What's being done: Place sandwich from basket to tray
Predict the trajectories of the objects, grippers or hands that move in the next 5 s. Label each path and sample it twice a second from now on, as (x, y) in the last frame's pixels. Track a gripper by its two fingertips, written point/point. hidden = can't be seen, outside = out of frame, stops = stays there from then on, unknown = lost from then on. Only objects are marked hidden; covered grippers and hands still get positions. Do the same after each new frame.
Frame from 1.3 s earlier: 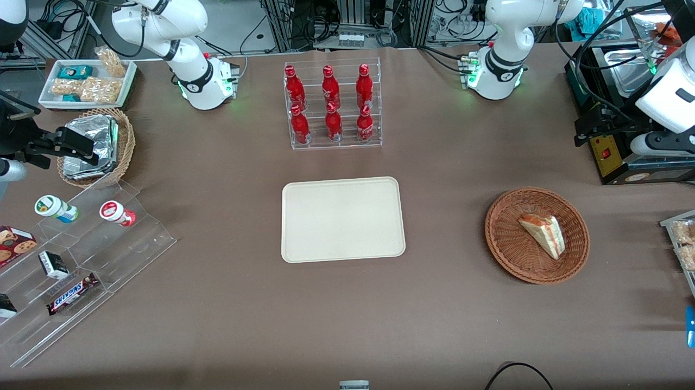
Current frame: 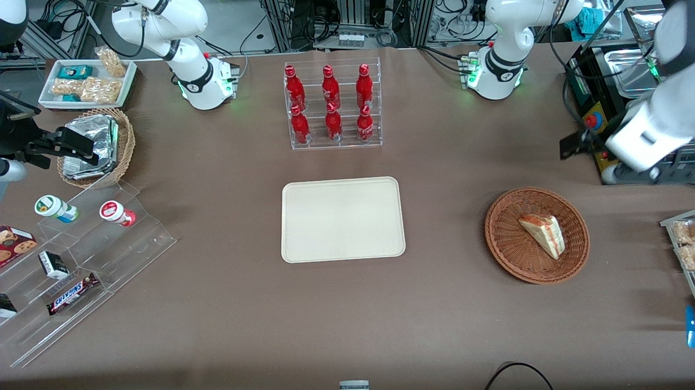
triangular sandwich: (545, 234) (545, 234) (545, 234) (545, 234) (545, 234) (542, 228) (481, 220) (402, 215) (345, 213) (340, 219) (340, 219)
gripper: (564, 156)/(607, 157) (544, 204)/(580, 204) (541, 218)/(571, 208) (544, 232)/(565, 212) (541, 240)/(556, 220) (541, 224)/(546, 219) (487, 209)/(492, 208) (393, 203)/(398, 202) (340, 201)/(344, 201) (337, 211)/(344, 209) (328, 208)/(356, 200)

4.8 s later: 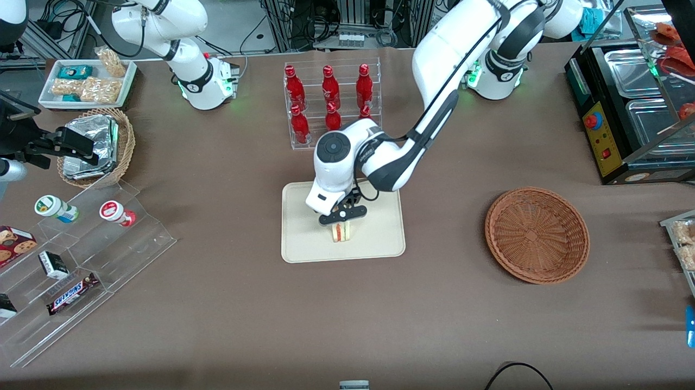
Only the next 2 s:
gripper: (327, 212)/(346, 208) (361, 203)/(392, 191) (430, 207)/(463, 196) (495, 182)/(533, 178) (573, 148)/(618, 149)

